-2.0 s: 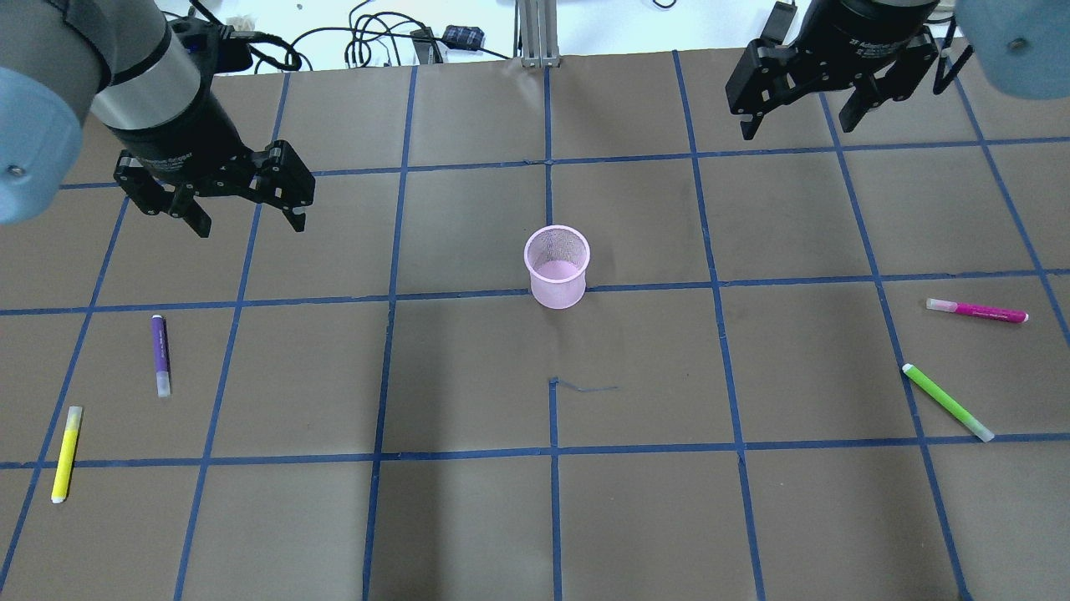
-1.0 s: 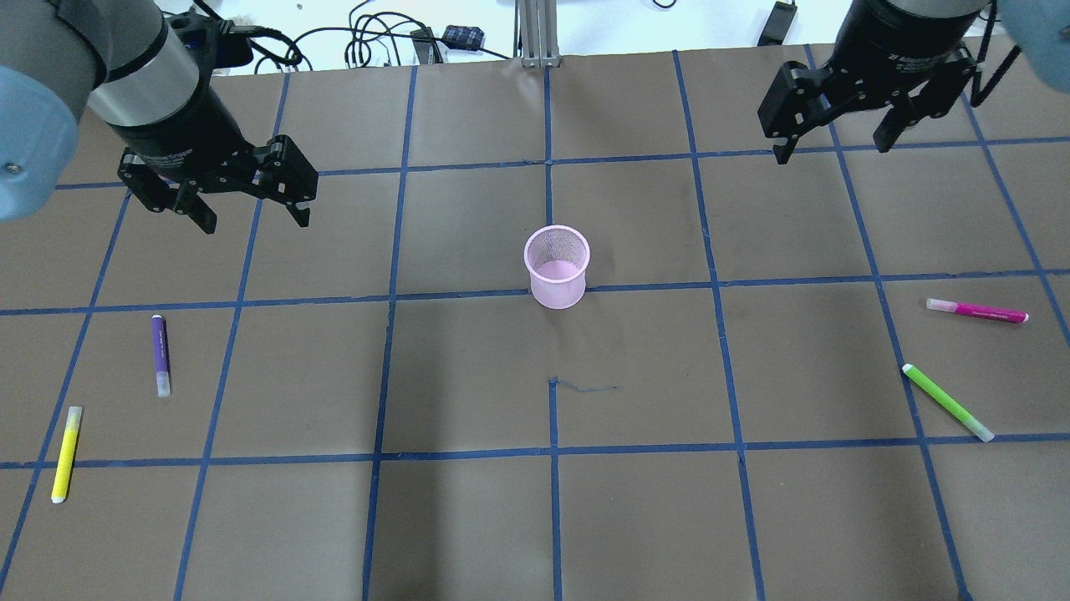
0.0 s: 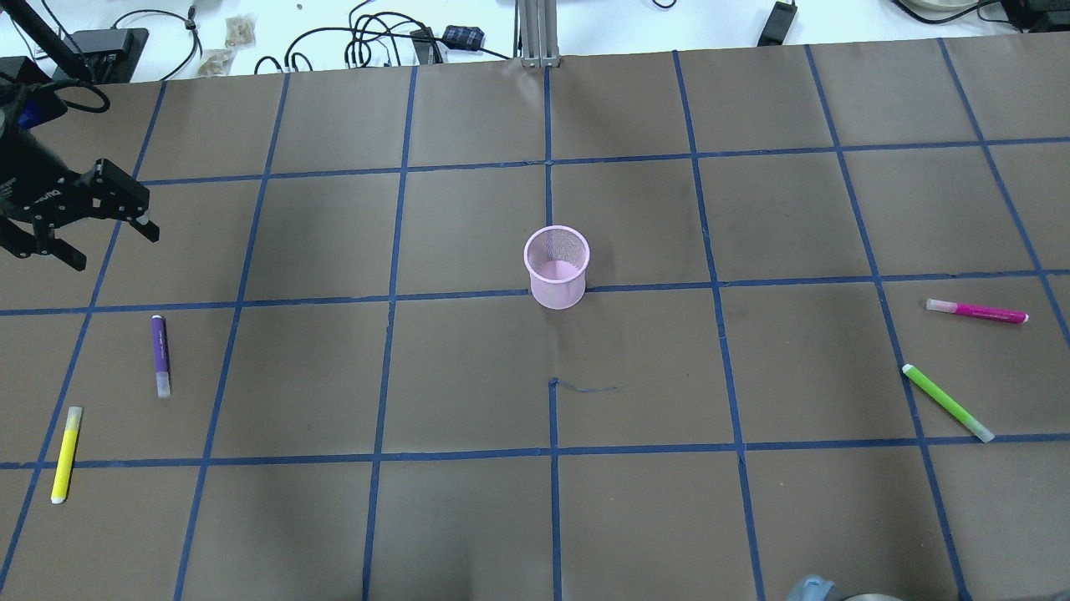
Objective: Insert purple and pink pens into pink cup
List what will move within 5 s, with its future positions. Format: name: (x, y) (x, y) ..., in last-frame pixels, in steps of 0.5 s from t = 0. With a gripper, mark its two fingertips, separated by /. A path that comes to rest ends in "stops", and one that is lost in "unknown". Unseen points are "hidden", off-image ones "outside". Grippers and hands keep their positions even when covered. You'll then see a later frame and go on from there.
purple pen: (160, 356) (160, 356) (160, 356) (160, 356) (160, 356) (160, 356) (160, 356) (157, 347) (142, 314) (172, 263) (193, 240)
pink pen: (978, 311) (978, 311) (978, 311) (978, 311) (978, 311) (978, 311) (978, 311) (978, 310) (976, 306) (972, 291) (917, 241)
robot's left gripper: (89, 263)/(157, 237) (86, 295)/(149, 273) (96, 311)/(154, 293) (117, 323)/(171, 305) (128, 328)/(179, 311) (137, 332)/(181, 315) (145, 331)/(177, 320) (154, 325)/(164, 321) (132, 286)/(143, 283) (157, 226)/(169, 223) (195, 193)/(208, 191)
robot's right gripper: outside (1064, 225)/outside (1057, 262)/(1060, 214) (1048, 298)/(1034, 246) (1012, 330)/(999, 278) (1005, 334)/(992, 281) (1006, 330)/(994, 280) (996, 325)/(988, 291) (990, 317)/(986, 302) (989, 305)/(985, 291) (953, 247)/(950, 232)

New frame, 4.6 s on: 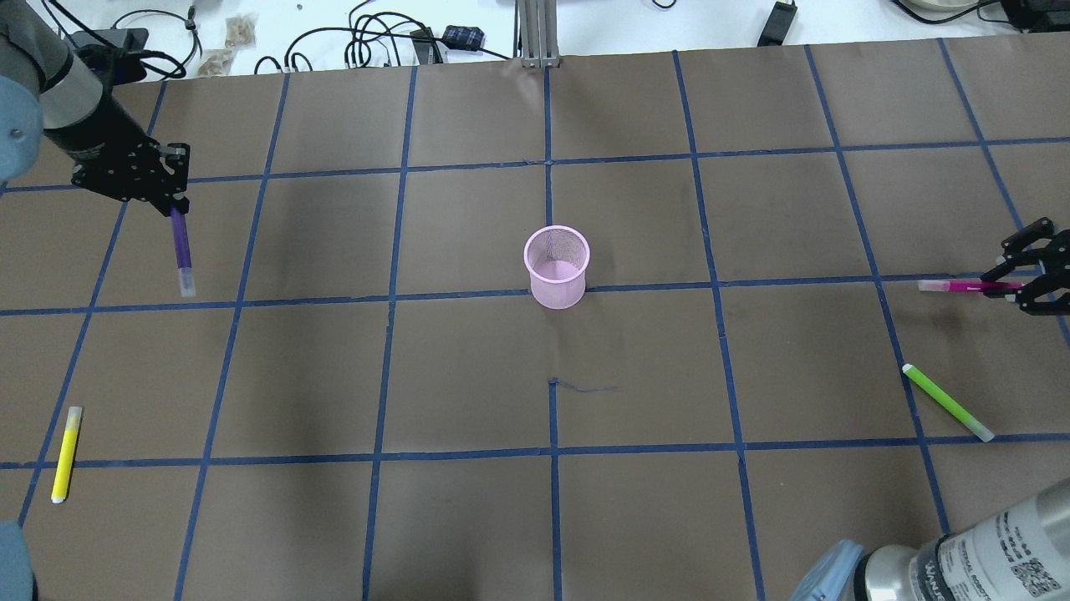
purple pen: (181, 249) (198, 237) (203, 231) (202, 230) (204, 230) (206, 230) (210, 230) (254, 217) (345, 207) (453, 202) (513, 211)
pink pen: (971, 287) (897, 223) (776, 194) (655, 206) (602, 225) (573, 246) (559, 263) stops
robot's left gripper: (173, 211)/(186, 209) (196, 192)/(209, 190) (194, 189)/(207, 187) (193, 189)/(206, 188) (195, 189)/(208, 188) (198, 189)/(211, 187) (200, 190)/(213, 188) (226, 179)/(239, 177) (336, 155)/(348, 151) (432, 165)/(443, 160) (493, 178)/(504, 172)
robot's right gripper: (985, 294)/(981, 279) (931, 229)/(928, 213) (803, 199)/(801, 183) (677, 209)/(676, 192) (605, 232)/(605, 215) (597, 238)/(598, 221) (592, 252)/(593, 217) (602, 229)/(605, 163) (671, 202)/(683, 129) (712, 208)/(748, 137) (705, 216)/(774, 163)

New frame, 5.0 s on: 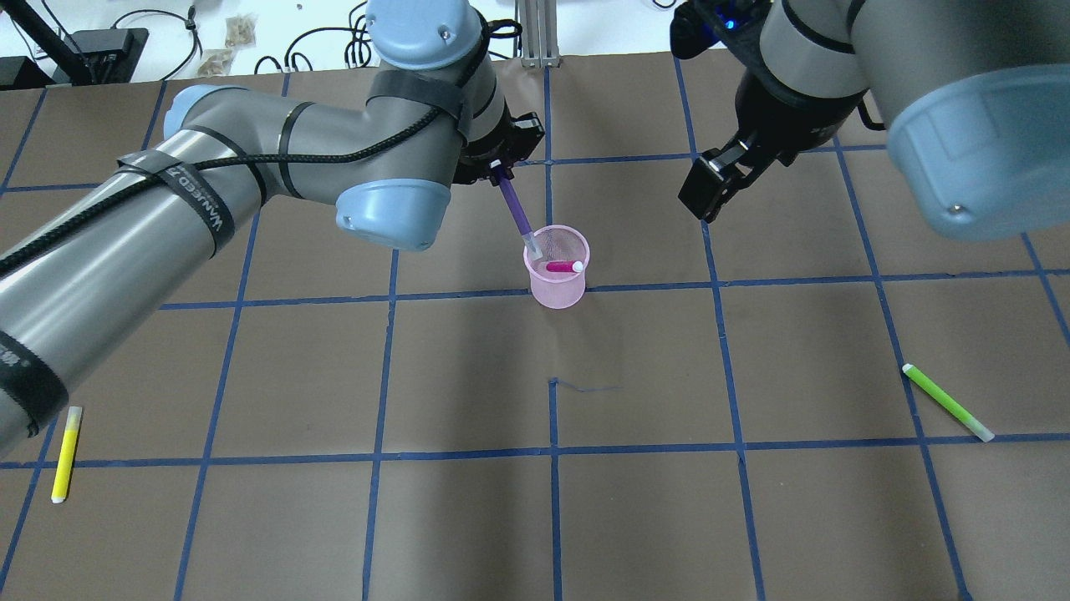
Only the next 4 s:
purple pen: (518, 212) (535, 215) (539, 233) (543, 249) stops
robot's left gripper: (496, 179)/(507, 174) (516, 180)/(527, 175) (523, 205)/(534, 201) (525, 215)/(536, 211) (510, 214)/(557, 198) (477, 198)/(538, 173) (378, 171)/(446, 158) (267, 188)/(340, 184) (230, 225)/(310, 221)
robot's right gripper: (704, 212)/(777, 162) (700, 177)/(794, 159) (727, 172)/(821, 166) stops

